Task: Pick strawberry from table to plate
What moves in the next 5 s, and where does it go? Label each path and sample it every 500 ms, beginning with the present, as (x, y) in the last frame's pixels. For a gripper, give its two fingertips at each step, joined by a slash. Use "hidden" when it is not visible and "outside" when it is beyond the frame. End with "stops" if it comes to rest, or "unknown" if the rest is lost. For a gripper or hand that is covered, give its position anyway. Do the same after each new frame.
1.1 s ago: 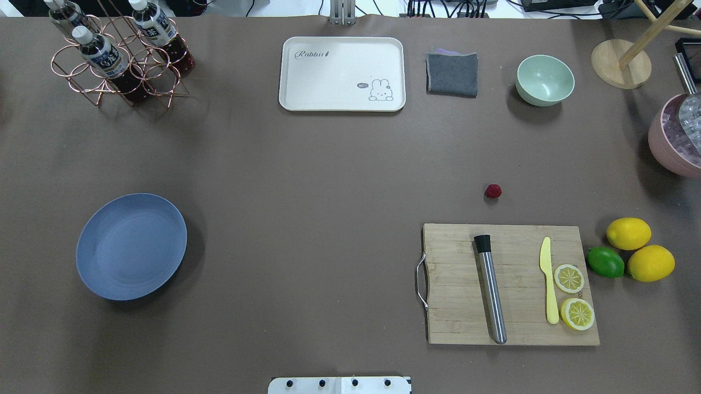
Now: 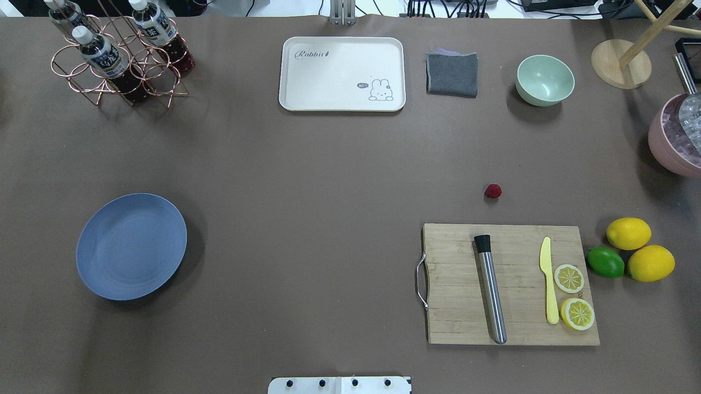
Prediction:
blue round plate: (131, 246) (131, 246) (131, 246) (131, 246) (131, 246) (131, 246) (145, 244) (192, 227) (265, 218) (325, 238) (343, 248)
robot's left gripper: outside outside outside outside (34, 230)/(74, 228) (73, 240)/(106, 238) (96, 242)/(102, 241) (129, 230)/(131, 230) (216, 219)/(217, 219) (272, 247)/(274, 247) (289, 254)/(292, 253)
robot's right gripper: outside outside outside outside outside outside outside (669, 140)/(695, 137) (554, 159)/(586, 157) (489, 181)/(520, 177) (478, 196)/(506, 192)

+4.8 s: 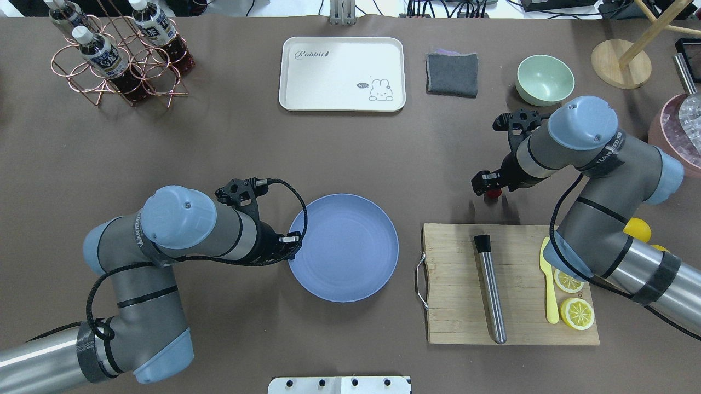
small red strawberry: (493, 192) hidden hidden hidden hidden hidden (344, 257) stops
robot's left gripper: (288, 253)/(289, 253) (285, 254)/(296, 251) (266, 242)/(299, 233) (194, 196)/(232, 189) (131, 173)/(168, 171) (124, 172)/(162, 170) (123, 172)/(161, 169) (70, 149)/(108, 146) outside outside outside
robot's right gripper: (479, 190)/(509, 186) (480, 197)/(498, 195) (467, 185)/(480, 183) (412, 216)/(426, 215) (352, 267)/(366, 266) (334, 265)/(349, 264) (337, 233)/(379, 235) (446, 164)/(493, 163) (647, 134)/(694, 124) outside outside

